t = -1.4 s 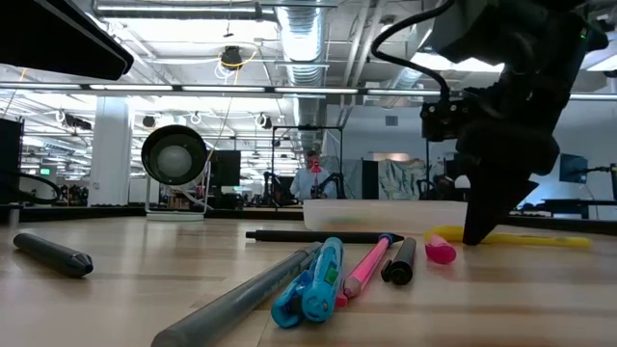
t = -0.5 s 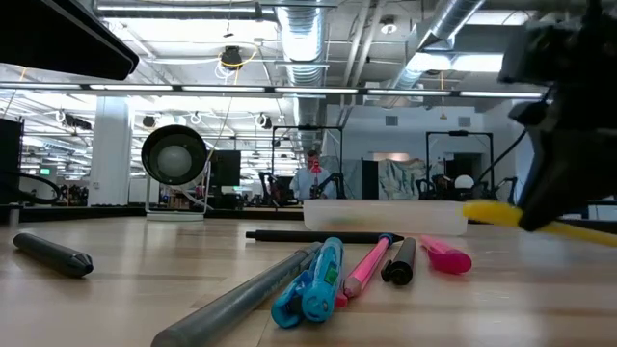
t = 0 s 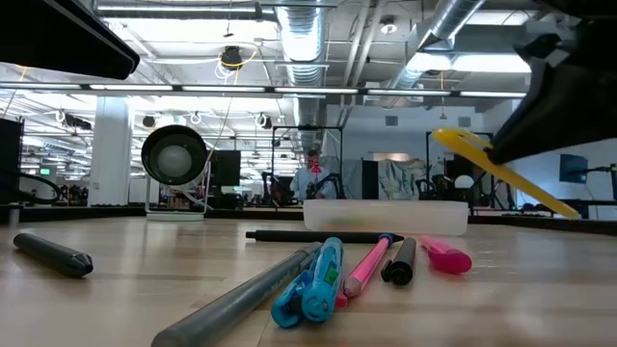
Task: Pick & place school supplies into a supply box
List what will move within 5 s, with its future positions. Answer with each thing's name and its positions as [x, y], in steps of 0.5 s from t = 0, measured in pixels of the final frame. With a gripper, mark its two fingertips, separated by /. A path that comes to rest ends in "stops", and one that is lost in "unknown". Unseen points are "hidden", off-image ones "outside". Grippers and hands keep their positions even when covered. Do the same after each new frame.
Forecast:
yellow pen-shaped cutter: [503, 172] [465, 189] [427, 206] [389, 223] stops
black pen: [52, 254] [52, 254] [52, 254] [52, 254] [52, 254] [52, 254] [52, 254] [53, 254] [45, 254] [35, 255] [46, 244]
robot's left gripper: [134, 65]/[127, 71] [134, 66]/[127, 71] [133, 66]/[126, 72] [132, 67]/[126, 73] [132, 67]/[126, 73] [94, 128]/[78, 139] [89, 231]/[61, 249] [83, 285]/[48, 299] [22, 293]/outside [21, 293]/[13, 295] [88, 261]/[85, 262]
robot's right gripper: [489, 159]/[489, 159] [445, 147]/[445, 147] [413, 154]/[413, 154] [400, 167]/[400, 167] [395, 166]/[395, 166] [389, 111]/[389, 110] [452, 35]/[437, 28] outside outside outside outside

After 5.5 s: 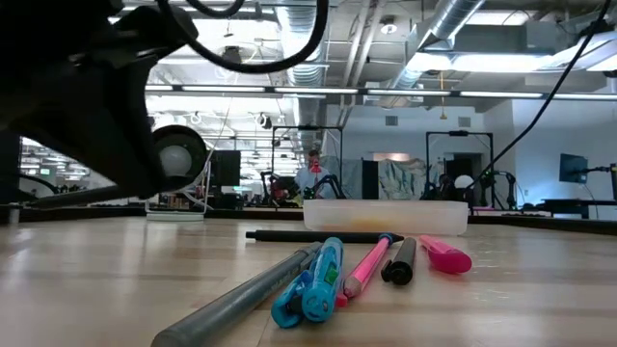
black pen: [106, 194] [249, 163] [339, 156] [367, 163] hidden hidden hidden hidden hidden hidden hidden
robot's left gripper: [153, 192]/[151, 193] [284, 144]/[284, 145] [379, 147]/[379, 148] [403, 141]/[403, 142] [390, 143]/[398, 150] [356, 129]/[354, 137] [238, 152]/[217, 167] [134, 151]/[104, 175] [124, 124]/[93, 145] [127, 122]/[98, 143] [128, 122]/[99, 144]
robot's right gripper: outside outside outside outside outside outside [480, 54]/[470, 64] [412, 174]/[417, 177] [441, 239]/[443, 234] [440, 235]/[444, 231] [426, 229]/[432, 225]

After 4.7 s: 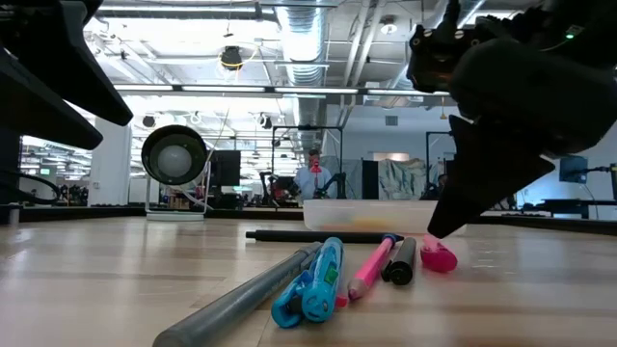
pink pen-shaped cutter: [438, 254] [438, 254] [445, 255] [457, 256] hidden hidden hidden hidden hidden [603, 262] [524, 159]
black marker with clip: [402, 261] [402, 261] [400, 262] [401, 262] [411, 263] [422, 264] stops
robot's left gripper: [128, 123]/[99, 144] [130, 120]/[102, 141] [132, 118]/[104, 139] [132, 117]/[105, 139] [132, 117]/[105, 139] [144, 117]/[120, 139] [166, 128]/[145, 150] stops
robot's right gripper: [435, 234]/[439, 229] [416, 224]/[423, 221] [426, 229]/[432, 225] [443, 266]/[446, 256] [568, 204]/[545, 197] outside outside outside outside [604, 267]/[603, 266] [508, 151]/[508, 151]

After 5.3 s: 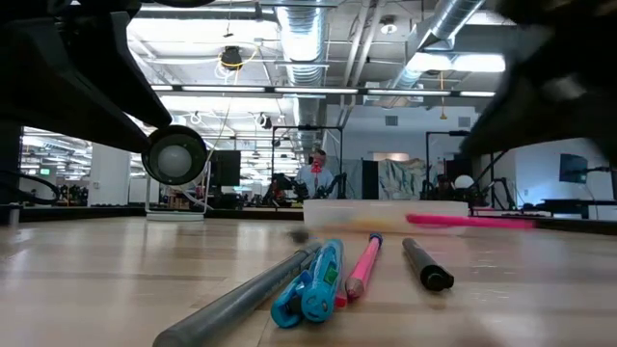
pink pen-shaped cutter: [469, 222] [519, 236] [519, 236] [519, 236] [519, 236] [519, 236] [529, 235] [528, 228] [526, 221] [479, 202] [421, 180]
black pen: [300, 235] [277, 228] stops
robot's left gripper: [167, 126]/[146, 147] [163, 130]/[140, 152] [174, 125]/[152, 146] [197, 137]/[181, 157] stops
robot's right gripper: [461, 153]/[461, 152] [465, 145]/[465, 145] [548, 185]/[548, 185] [529, 205]/[521, 202] [530, 223]/[516, 217] [535, 235]/[524, 231] [544, 247]/[538, 245] [564, 246]/[562, 246] [547, 236]/[547, 236] [490, 170]/[490, 170] [425, 160]/[425, 160]

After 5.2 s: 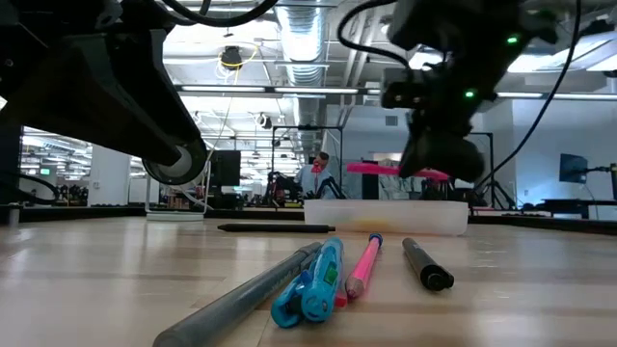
pink pen-shaped cutter: [397, 172] [391, 184] [401, 221] stops
black pen: [277, 228] [277, 228] [277, 228] [277, 228] [277, 228] [277, 228] [277, 228] [272, 229] [248, 231] [226, 225] [245, 195]
robot's left gripper: [196, 139]/[177, 160] [190, 146]/[169, 165] [189, 146]/[168, 165] [216, 149]/[206, 169] [270, 193]/[266, 209] [291, 204]/[290, 213] [286, 227]/[285, 235] [269, 241]/[268, 243] [232, 255]/[230, 256] [222, 233]/[221, 234] [243, 198]/[243, 200]
robot's right gripper: [401, 173]/[401, 173] [390, 177]/[390, 177] [390, 187]/[391, 176] [401, 164]/[398, 153] [502, 111]/[482, 107] outside/[586, 75] outside/[603, 54] outside/[596, 58] outside/[597, 57] outside/[596, 57] [592, 67]/[553, 72]

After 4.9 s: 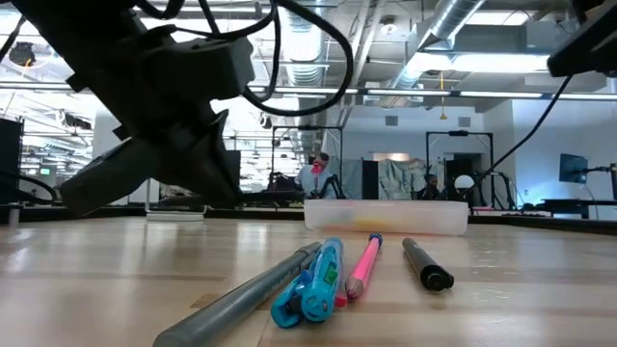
black pen: [234, 199] [288, 182] [342, 166] [360, 161] hidden hidden hidden hidden hidden hidden hidden
black marker with clip: [426, 264] [426, 264] [426, 264] [426, 264] [426, 264] [426, 264] [426, 264] [426, 264] [426, 264] [434, 263] [476, 261]
robot's left gripper: [235, 203]/[234, 205] [321, 161]/[322, 163] [368, 154]/[368, 155] [368, 155]/[371, 157] [366, 154]/[374, 160] [360, 173]/[358, 184] [250, 92]/[241, 114] [184, 57]/[177, 74] [183, 60]/[177, 76] [178, 71]/[171, 89] [174, 81]/[166, 97]
robot's right gripper: [601, 64]/[559, 70] [585, 74]/[548, 77] [589, 83]/[551, 83] [588, 91]/[551, 90] [587, 97]/[551, 95] [551, 97]/[517, 99] [390, 181]/[383, 175] [385, 212]/[379, 207] [395, 232]/[390, 225] [405, 247]/[403, 240] [465, 266]/[466, 259]

